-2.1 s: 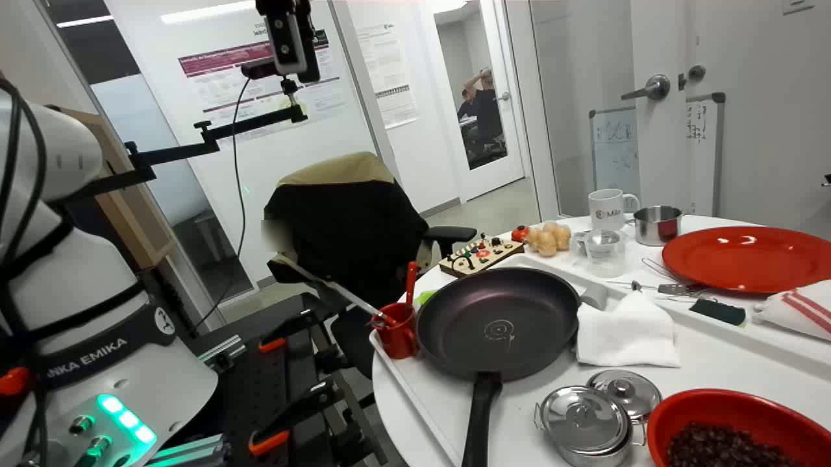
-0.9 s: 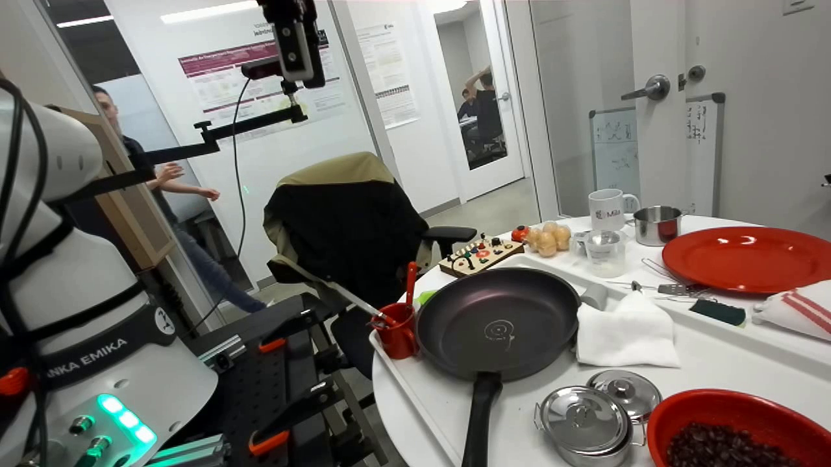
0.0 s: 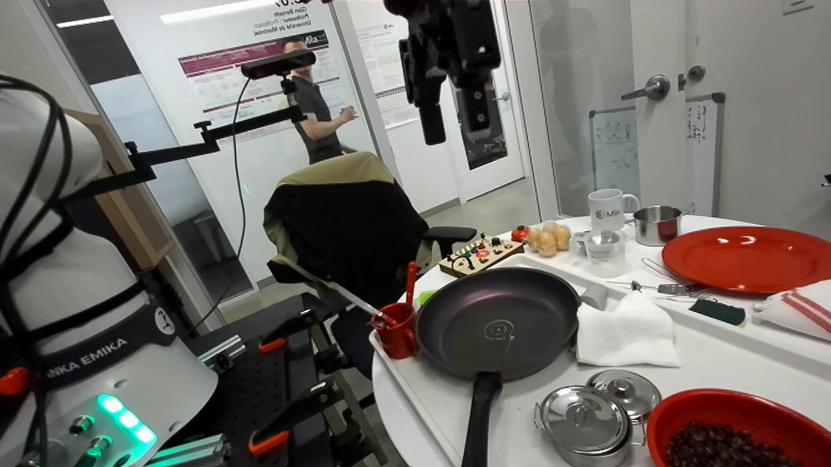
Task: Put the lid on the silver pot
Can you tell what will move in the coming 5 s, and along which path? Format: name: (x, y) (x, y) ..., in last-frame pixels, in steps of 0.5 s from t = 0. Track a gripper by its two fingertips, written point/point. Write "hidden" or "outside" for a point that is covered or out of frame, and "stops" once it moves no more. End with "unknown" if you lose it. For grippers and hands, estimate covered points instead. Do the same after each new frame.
gripper: (477, 141)/(438, 146) (591, 162)/(515, 171) (704, 180)/(598, 195) (728, 255)/(624, 253) (695, 268)/(608, 260) (653, 286)/(579, 276) (631, 323)/(559, 310) (630, 365)/(554, 350) (629, 376)/(554, 361) stops

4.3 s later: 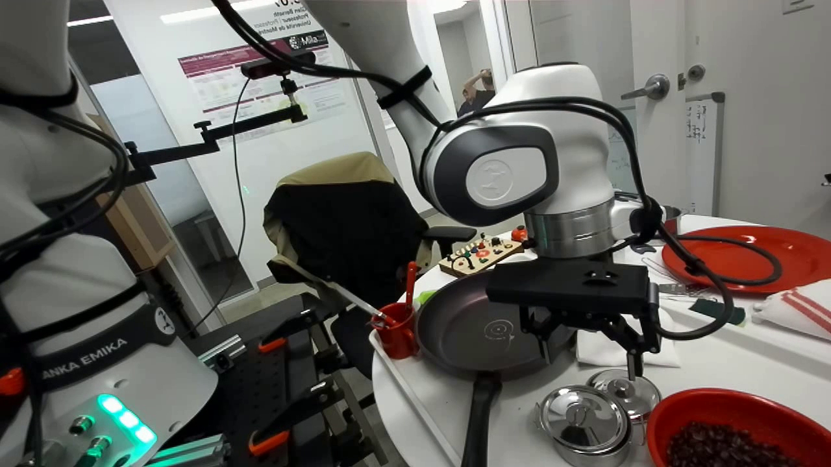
small silver lid: (623, 392) (623, 392) (623, 392) (623, 392) (623, 392) (623, 392) (623, 392) (623, 392) (623, 392) (630, 380) (645, 355)
gripper: (630, 377)/(554, 362) (630, 377)/(554, 362) (631, 368)/(557, 354) (642, 377)/(568, 363) (662, 383)/(587, 371) (658, 373)/(587, 364) (653, 383)/(583, 374) (647, 386)/(588, 378) (628, 386)/(608, 384) (629, 381)/(615, 380) (644, 353)/(630, 353)

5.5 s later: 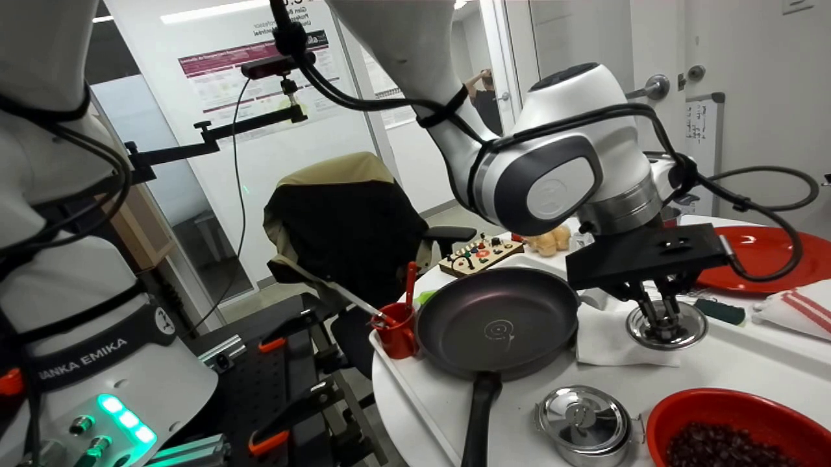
small silver lid: (666, 324) (676, 308) (641, 338) (599, 410) hidden hidden hidden hidden hidden hidden hidden
gripper: (670, 315)/(655, 316) (682, 293)/(665, 295) (652, 316)/(634, 317) (599, 412)/(580, 406) outside outside outside outside outside outside outside

